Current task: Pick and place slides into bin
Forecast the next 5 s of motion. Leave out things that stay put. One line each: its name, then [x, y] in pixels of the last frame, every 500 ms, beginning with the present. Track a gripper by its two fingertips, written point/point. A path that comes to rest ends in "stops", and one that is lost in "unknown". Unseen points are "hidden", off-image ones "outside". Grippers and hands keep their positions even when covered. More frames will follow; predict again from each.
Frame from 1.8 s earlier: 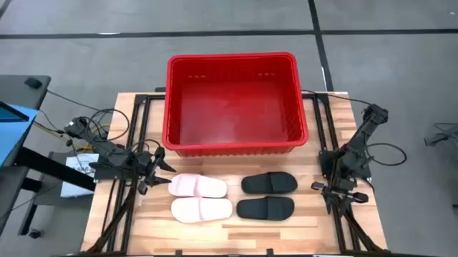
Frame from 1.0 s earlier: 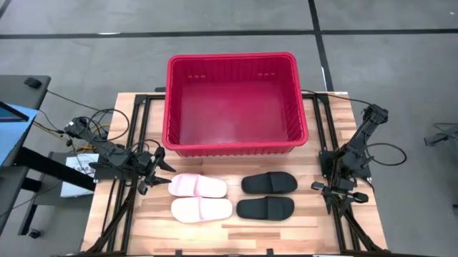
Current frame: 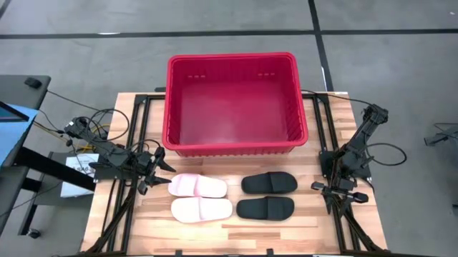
robot's left gripper: [176, 172]/[172, 182] [176, 172]/[172, 182] [176, 172]/[172, 182] [175, 173]/[171, 182] [167, 179]/[167, 183] [161, 177]/[165, 178] [165, 180]/[170, 183] [170, 185]/[175, 188] stops

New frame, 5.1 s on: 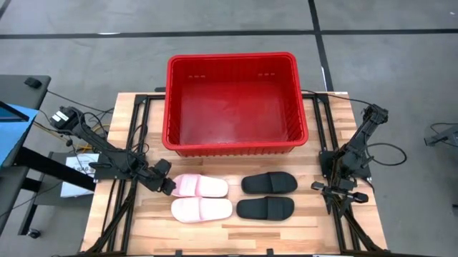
pink slide sandal: [199, 186] [200, 189] [201, 190] [206, 184] [210, 163] [212, 122] [226, 96] [220, 86] [206, 90] [209, 86] [211, 86]
robot's left gripper: [173, 185]/[175, 187] [174, 187]/[174, 187] [175, 184]/[175, 185] [177, 181]/[177, 181] [178, 166]/[178, 166] [177, 124]/[177, 125] [198, 99]/[198, 100] [189, 81]/[190, 81] [186, 86]/[186, 87] [190, 84]/[190, 84] [192, 87]/[192, 87]

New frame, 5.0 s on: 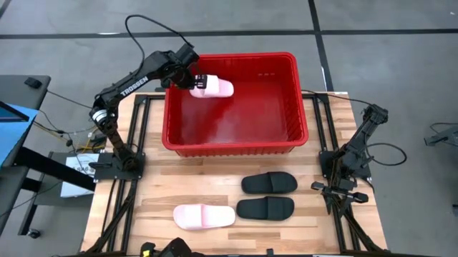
pink slide sandal: [211, 86] [210, 89] [209, 91] [208, 93] [208, 92] [209, 91] [209, 91] [209, 91] [204, 97] [205, 102] [206, 103]

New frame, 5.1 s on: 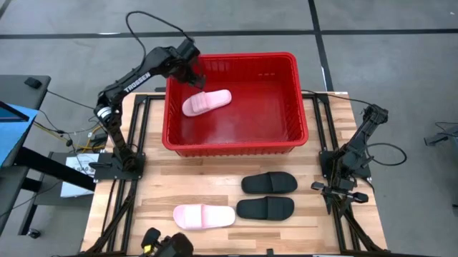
robot's left gripper: [188, 80]/[194, 82] [195, 76]/[201, 81] [197, 117]/[203, 122] [192, 147]/[198, 152] [169, 174]/[174, 180] [170, 204]/[174, 208] [173, 213]/[178, 216] [173, 216]/[178, 220] [175, 214]/[180, 217] [172, 215]/[178, 218] [174, 209]/[179, 212]

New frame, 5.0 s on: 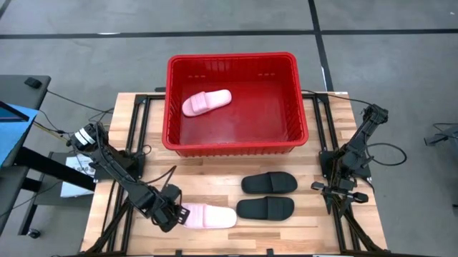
pink slide sandal: [206, 216] [206, 216] [206, 216] [206, 216] [208, 221] [216, 214] [219, 194] [208, 153] [197, 106] [209, 95] [217, 105]
robot's left gripper: [174, 209]/[179, 212] [174, 208]/[179, 211] [178, 208]/[183, 211] [180, 211]/[180, 211] [180, 215]/[180, 215] [186, 205]/[186, 205] [187, 184]/[187, 184] [176, 147]/[176, 147] [161, 108]/[161, 108] [177, 95]/[177, 95] [188, 101]/[188, 101]

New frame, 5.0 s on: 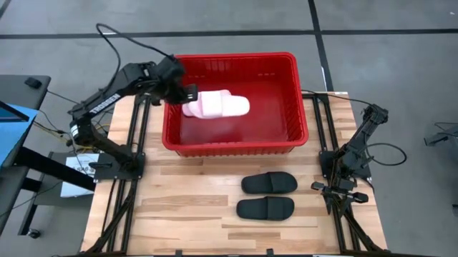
pink slide sandal: [217, 105] [208, 112] [212, 123] [210, 123] [209, 123] [210, 120] [211, 121] [209, 124] stops
robot's left gripper: [188, 101]/[188, 101] [180, 107]/[180, 107] [188, 116]/[188, 116] [188, 122]/[188, 122] [186, 119]/[186, 119] [188, 118]/[188, 118] [190, 121]/[190, 121] [186, 118]/[186, 118] [186, 118]/[186, 118] [185, 119]/[190, 118] [185, 120]/[192, 119]

